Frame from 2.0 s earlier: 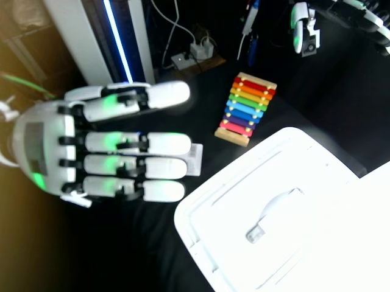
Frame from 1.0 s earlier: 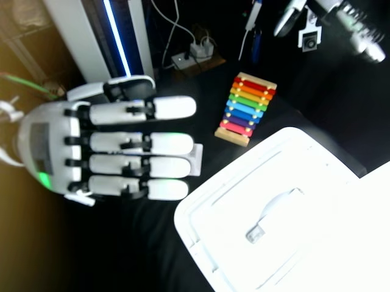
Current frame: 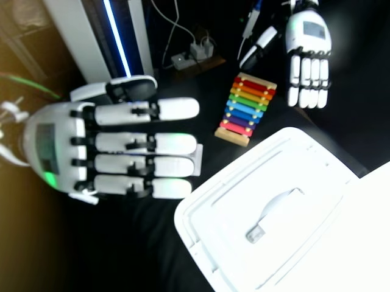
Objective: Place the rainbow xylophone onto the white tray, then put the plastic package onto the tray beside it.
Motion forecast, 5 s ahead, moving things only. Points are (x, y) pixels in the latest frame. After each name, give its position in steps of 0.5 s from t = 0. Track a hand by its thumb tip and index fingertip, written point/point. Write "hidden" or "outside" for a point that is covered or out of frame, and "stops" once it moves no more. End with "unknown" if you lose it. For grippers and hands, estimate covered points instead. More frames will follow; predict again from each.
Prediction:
rainbow xylophone: (246, 109) (246, 109) (246, 109) (246, 109) (246, 110) (246, 110) (246, 111) (248, 110) (250, 107) (253, 109) (262, 112)
white tray: (274, 215) (274, 215) (274, 215) (274, 215) (274, 215) (274, 215) (273, 215) (271, 211) (268, 206) (269, 208) (270, 213)
left robot hand: (155, 84)/(197, 107) (156, 83)/(199, 106) (156, 80)/(199, 103) (156, 78)/(200, 103) (156, 78)/(201, 103) (157, 78)/(202, 103) (158, 77)/(203, 103) (156, 77)/(201, 105) (156, 78)/(200, 105) (156, 77)/(200, 103) (155, 74)/(200, 103)
right robot hand: (241, 68)/(292, 105) (236, 75)/(280, 115) (226, 73)/(269, 118) (219, 75)/(259, 122) (219, 79)/(258, 124) (221, 87)/(258, 129) (222, 90)/(258, 130) (227, 93)/(255, 128) (229, 94)/(251, 125) (232, 95)/(253, 127) (239, 98)/(260, 131)

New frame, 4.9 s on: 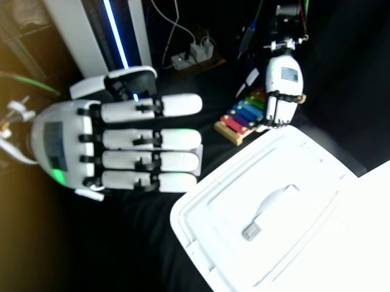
rainbow xylophone: (260, 112) (272, 113) (276, 105) (277, 102) (273, 103) (269, 100) (279, 105) (297, 123) (315, 136) (318, 147) (316, 151)
left robot hand: (155, 74)/(200, 103) (155, 75)/(200, 102) (155, 76)/(200, 104) (157, 76)/(202, 103) (157, 71)/(203, 100) (156, 69)/(203, 97) (158, 69)/(206, 95) (161, 70)/(209, 96) (166, 77)/(211, 98) (170, 78)/(215, 89) (170, 71)/(218, 77)
right robot hand: (236, 97)/(258, 131) (248, 100)/(269, 132) (250, 95)/(274, 125) (250, 93)/(275, 122) (245, 92)/(273, 125) (243, 91)/(273, 123) (255, 97)/(297, 126) (268, 111)/(318, 144) (284, 123)/(341, 161) (288, 133)/(346, 173) (287, 140)/(343, 178)

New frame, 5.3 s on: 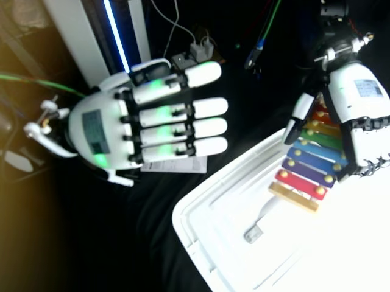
rainbow xylophone: (314, 153) (313, 171) (312, 189) (311, 206) stops
flat plastic package: (158, 156) (158, 156) (158, 156) (158, 156) (158, 156) (158, 156) (158, 156) (158, 156) (157, 156) (153, 158) (149, 161)
left robot hand: (169, 65)/(219, 69) (168, 61)/(221, 65) (167, 58)/(223, 60) (166, 54)/(225, 56) (165, 51)/(225, 57) (153, 75)/(208, 113) (148, 87)/(201, 129) (147, 93)/(199, 142) (151, 96)/(201, 145) (153, 119)/(197, 146) (153, 142)/(191, 147)
right robot hand: (286, 144)/(341, 181) (294, 147)/(347, 184) (301, 150)/(352, 186) (307, 151)/(356, 187) (299, 131)/(356, 166) (283, 114)/(333, 143) (276, 103)/(320, 127) (273, 93)/(315, 113) (270, 91)/(311, 110) (266, 90)/(307, 110) (263, 89)/(303, 110)

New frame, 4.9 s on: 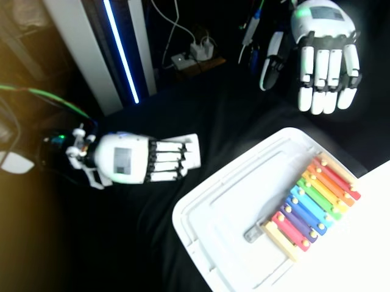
flat plastic package: (150, 161) (146, 161) (138, 159) (141, 157) (155, 166) (185, 177) (215, 203) (238, 225) (247, 235) (247, 238) (251, 236)
left robot hand: (154, 141)/(193, 147) (152, 148)/(186, 147) (147, 147)/(180, 144) (152, 143)/(185, 137) (166, 151)/(198, 142) (197, 161)/(231, 147) (223, 181)/(252, 166) (243, 199)/(268, 184) (253, 208)/(280, 198) (254, 213)/(281, 207) (252, 208)/(283, 207)
right robot hand: (263, 89)/(303, 110) (263, 89)/(302, 109) (265, 90)/(303, 109) (266, 91)/(300, 109) (265, 92)/(298, 112) (266, 92)/(299, 112) (264, 92)/(294, 109) (262, 90)/(289, 105) (259, 89)/(285, 102) (258, 89)/(281, 102) (260, 91)/(278, 103)

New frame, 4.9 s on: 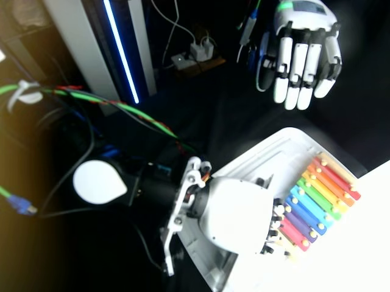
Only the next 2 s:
flat plastic package: (253, 238) (244, 231) (236, 224) (232, 221) (232, 221)
left robot hand: (253, 212)/(280, 208) (247, 194)/(298, 201) (241, 177)/(316, 194) (238, 157)/(326, 178) (237, 136)/(331, 154)
right robot hand: (260, 91)/(278, 102) (261, 92)/(276, 104) (262, 93)/(273, 105) (262, 93)/(280, 107) (261, 92)/(294, 110)

